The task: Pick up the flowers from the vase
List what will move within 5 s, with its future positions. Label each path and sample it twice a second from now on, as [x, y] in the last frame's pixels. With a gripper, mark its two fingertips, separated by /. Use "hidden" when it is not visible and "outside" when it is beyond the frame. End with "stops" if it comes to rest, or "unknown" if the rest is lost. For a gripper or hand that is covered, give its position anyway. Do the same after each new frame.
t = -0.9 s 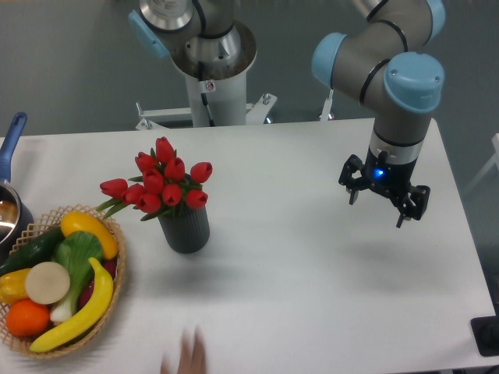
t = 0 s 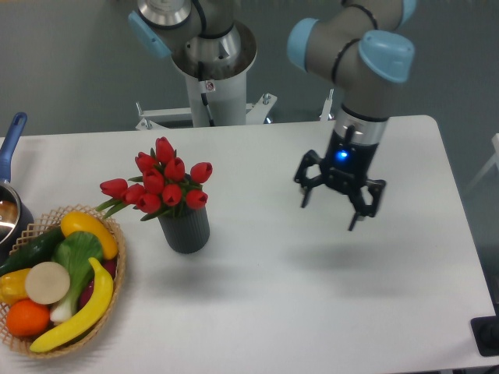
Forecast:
red tulip bouquet: [161, 184] [161, 184] [161, 184] [161, 184] [161, 184] [160, 186] [160, 180] [165, 162] [173, 147] [186, 132] [203, 118]
gripper: [348, 226]/[305, 205] [298, 221]/[255, 197] [237, 202]/[202, 175] [200, 191]/[168, 161] [191, 205]/[161, 172] [169, 206]/[159, 194] [166, 197]/[166, 197] [168, 180]/[168, 180] [173, 166]/[173, 166] [179, 155]/[179, 155] [193, 144]/[193, 144]

